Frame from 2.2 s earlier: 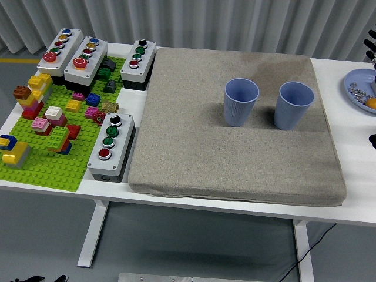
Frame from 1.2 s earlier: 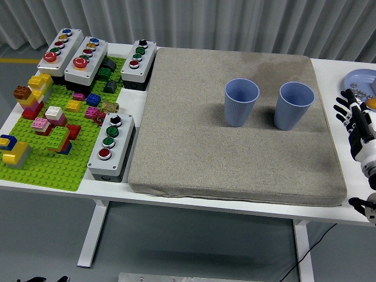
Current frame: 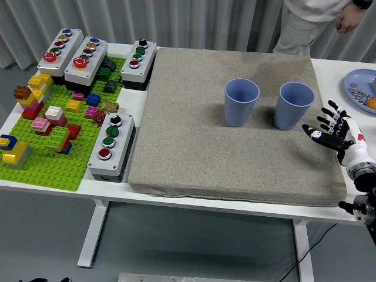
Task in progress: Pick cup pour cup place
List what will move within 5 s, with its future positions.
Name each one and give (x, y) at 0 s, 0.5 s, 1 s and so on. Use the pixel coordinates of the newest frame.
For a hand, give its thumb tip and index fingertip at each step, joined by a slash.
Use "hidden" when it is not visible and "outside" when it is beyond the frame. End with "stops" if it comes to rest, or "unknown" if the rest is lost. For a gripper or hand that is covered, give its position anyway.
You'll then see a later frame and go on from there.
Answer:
right robot hand: (303, 126)/(329, 102) (300, 121)/(325, 98) (293, 119)/(319, 96) (288, 117)/(313, 96) (285, 114)/(310, 93) (285, 113)/(310, 93) (283, 111)/(308, 91) (282, 114)/(308, 96) (280, 115)/(307, 97) (279, 116)/(306, 98) (278, 118)/(305, 99)

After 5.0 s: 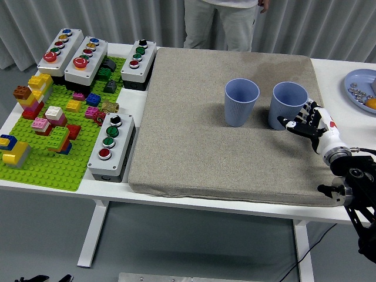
blue plastic cup: (287, 105) (286, 106) (286, 106) (286, 106) (286, 106) (286, 106) (286, 106) (285, 100) (281, 86) (274, 75) (269, 70)
right robot hand: (278, 118)/(305, 99) (278, 117)/(304, 97) (277, 116)/(304, 98) (276, 115)/(303, 98) (275, 113)/(304, 96) (274, 113)/(303, 97) (274, 114)/(302, 97) (274, 110)/(302, 89) (272, 101)/(296, 71) (267, 94)/(286, 58) (263, 91)/(274, 52)

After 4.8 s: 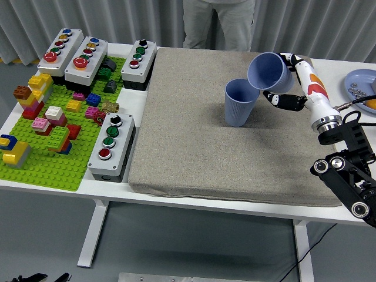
blue plastic cup: (270, 73) (268, 68) (270, 68) (267, 67) (266, 64) (266, 63) (266, 63) (266, 64) (265, 66) (263, 69) (261, 72)
right robot hand: (264, 93)/(278, 55) (262, 89)/(269, 49) (265, 88)/(269, 49) (262, 87)/(265, 48) (262, 84)/(264, 45) (264, 82)/(263, 43) (265, 81)/(262, 42) (266, 82)/(262, 44) (266, 84)/(260, 46) (264, 86)/(258, 49) (264, 89)/(256, 53)

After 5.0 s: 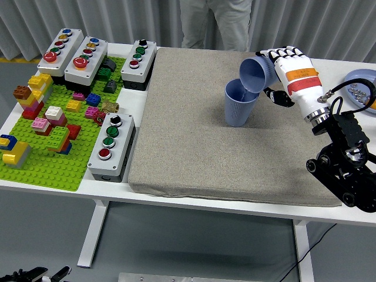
blue plastic cup: (261, 72) (262, 72) (263, 72) (270, 74) (287, 76) (294, 89) (291, 100) (289, 102) stops
right robot hand: (264, 89)/(256, 53) (265, 88)/(256, 53) (267, 88)/(257, 53) (271, 89)/(270, 57) (279, 89)/(300, 63) (283, 97)/(313, 81) (280, 106)/(309, 93) (278, 109)/(306, 94) (277, 112)/(306, 96) (281, 118)/(307, 97) (295, 122)/(315, 95)

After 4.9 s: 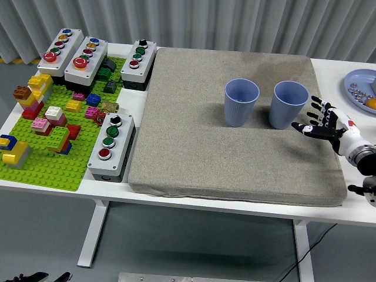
right robot hand: (293, 124)/(312, 98) (306, 116)/(330, 87) (368, 23)/(375, 12) (373, 22)/(375, 12) outside outside outside outside outside outside outside

